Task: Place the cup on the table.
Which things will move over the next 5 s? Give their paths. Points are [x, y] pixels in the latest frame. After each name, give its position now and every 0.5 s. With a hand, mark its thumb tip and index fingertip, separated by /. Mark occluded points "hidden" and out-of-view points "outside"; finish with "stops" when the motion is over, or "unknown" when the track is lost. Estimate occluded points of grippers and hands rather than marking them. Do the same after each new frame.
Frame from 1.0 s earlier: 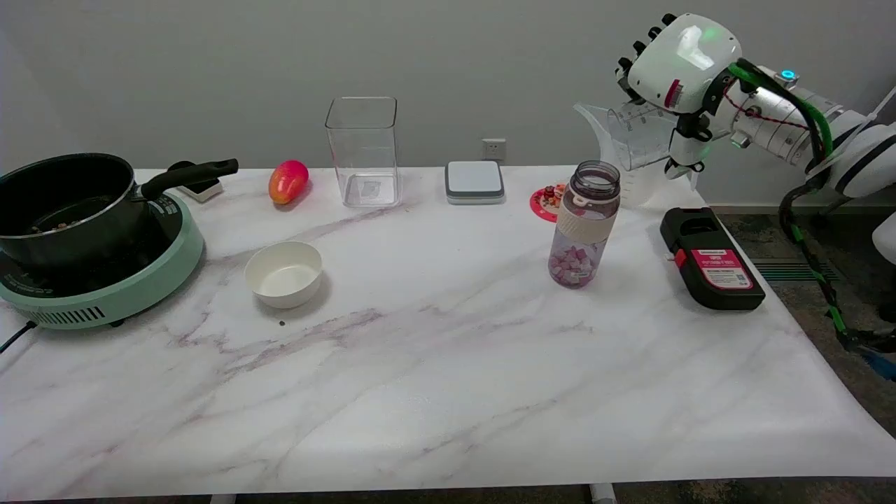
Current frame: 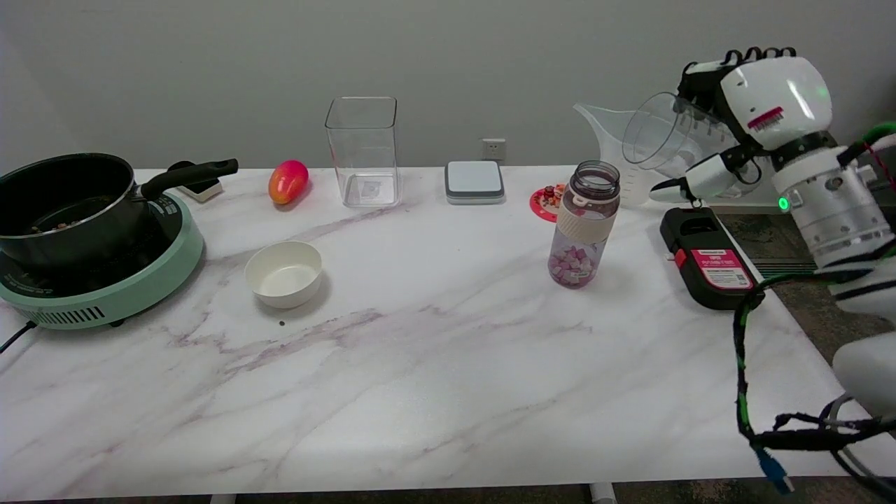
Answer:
clear plastic cup: [679, 141] [641, 193] [596, 267] [554, 266] [512, 265] [481, 271] [458, 283] [452, 291] [447, 300] [447, 304] [454, 303]
white five-fingered robot hand: [651, 193]/[678, 106] [599, 239]/[643, 161] [554, 300]/[602, 232] [518, 292]/[556, 230] [482, 284]/[510, 228] [454, 290]/[476, 235] [433, 305]/[451, 248] [427, 319]/[444, 256] [421, 332]/[438, 265] [425, 342]/[440, 267] [443, 345]/[454, 258]

